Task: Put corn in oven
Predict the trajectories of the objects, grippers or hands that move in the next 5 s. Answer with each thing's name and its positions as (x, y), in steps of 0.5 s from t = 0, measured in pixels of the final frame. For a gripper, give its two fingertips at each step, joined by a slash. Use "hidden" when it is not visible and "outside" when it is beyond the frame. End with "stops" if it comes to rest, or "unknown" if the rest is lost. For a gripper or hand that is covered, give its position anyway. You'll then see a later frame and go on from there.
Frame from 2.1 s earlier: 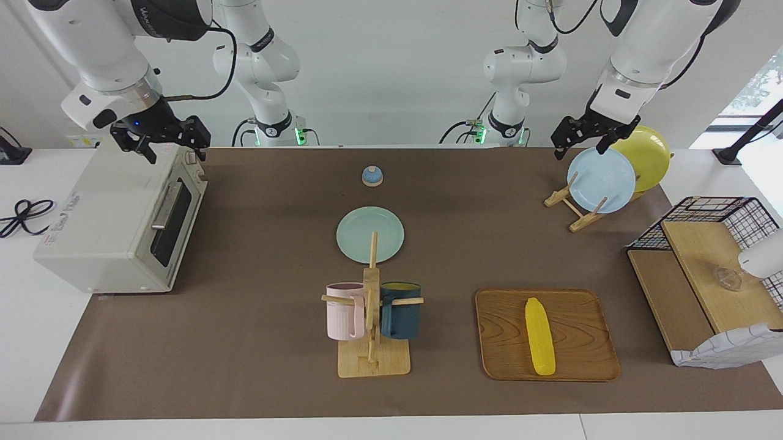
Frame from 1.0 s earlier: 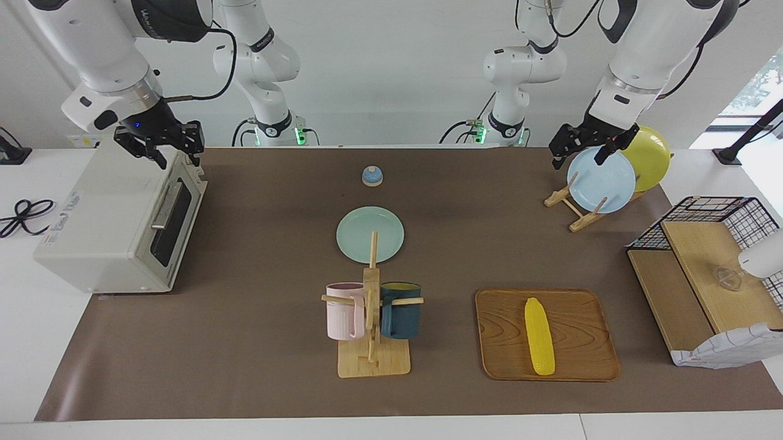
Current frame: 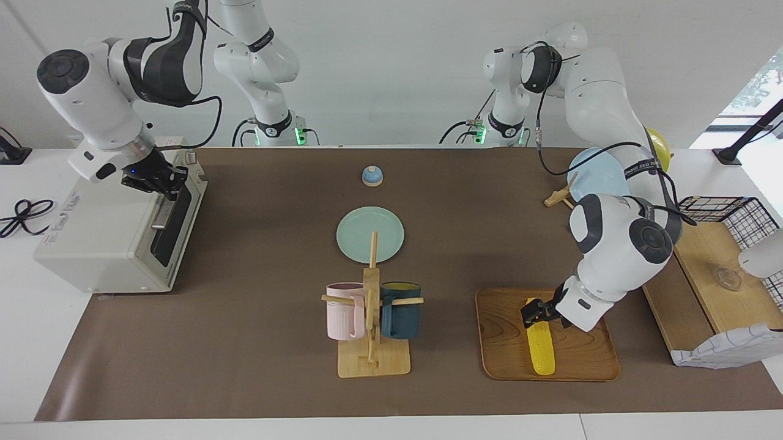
yellow corn cob: (540, 336) (540, 336) (540, 336) (539, 335) (536, 324) (499, 263) (425, 214) (385, 220) (373, 230) stops
oven door with glass window: (172, 224) (172, 224) (174, 224) (181, 224) (197, 229) (209, 237) stops
robot's left gripper: (530, 324)/(566, 323) (525, 335)/(562, 337) (520, 338)/(557, 340) (521, 341)/(552, 343) (528, 337)/(550, 338) (496, 256)/(517, 253) (410, 216)/(430, 215) (370, 221)/(388, 221) (359, 230)/(378, 230) (359, 233)/(383, 233) (393, 233)/(427, 230)
robot's right gripper: (171, 197)/(172, 197) (171, 203)/(172, 203) (170, 205)/(170, 205) (187, 209)/(187, 209) (225, 224)/(225, 224) (243, 240)/(244, 240) (250, 246)/(250, 246) (265, 247)/(265, 247) (251, 247)/(272, 242) (243, 247)/(278, 239) (241, 246)/(277, 238)

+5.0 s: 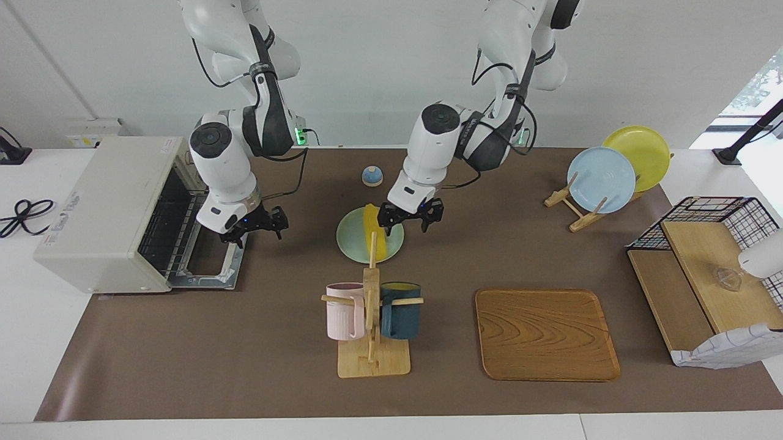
yellow corn cob: (373, 233) (373, 233) (373, 233) (373, 233) (371, 231) (348, 225) (291, 221) (217, 212) (181, 218) (161, 226) (160, 226)
pale green plate: (369, 235) (369, 235) (369, 235) (369, 235) (369, 233) (349, 227) (297, 221) (222, 209) (189, 217) (169, 227) (168, 227)
robot's left gripper: (389, 234)/(422, 231) (476, 225)/(511, 220) (546, 194)/(584, 190) (543, 160)/(582, 157) (547, 157)/(587, 154) stops
robot's right gripper: (241, 246)/(277, 238) (290, 231)/(327, 228) (383, 221)/(417, 222) (389, 232)/(417, 232) (395, 230)/(407, 230) (387, 223)/(388, 223) (330, 216)/(331, 216) (258, 205)/(259, 205) (215, 213)/(217, 213) (199, 218)/(200, 218) (201, 219)/(202, 219)

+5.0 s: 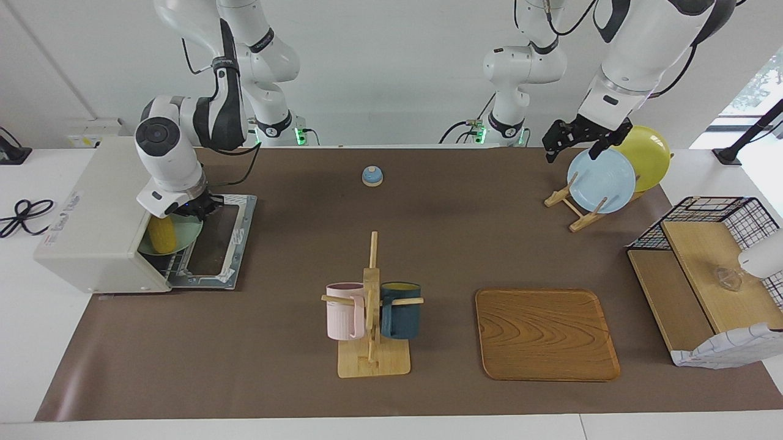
robot's right gripper: (201, 219)/(202, 219) (197, 220)/(208, 220) (188, 215)/(218, 211) (241, 220)/(246, 220) (255, 241)/(256, 241) (256, 240)/(256, 240) (250, 238)/(250, 238) (249, 238)/(250, 238) (249, 238)/(250, 238) (249, 239)/(250, 239) (238, 226)/(238, 226)

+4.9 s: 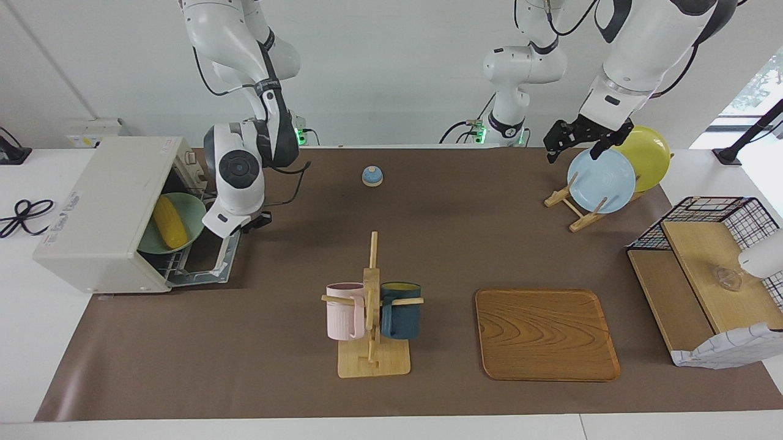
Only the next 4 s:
yellow corn cob: (170, 221) (149, 222) hidden hidden hidden hidden hidden hidden hidden
pale green plate: (171, 224) (150, 224) hidden hidden hidden hidden hidden hidden hidden
oven door with glass window: (210, 237) (186, 226) (175, 224) stops
robot's right gripper: (243, 230)/(243, 230) (198, 206)/(198, 206) (169, 200)/(170, 199) (154, 182)/(160, 181) (148, 152)/(168, 150) (138, 154)/(186, 151) (151, 158)/(197, 154) stops

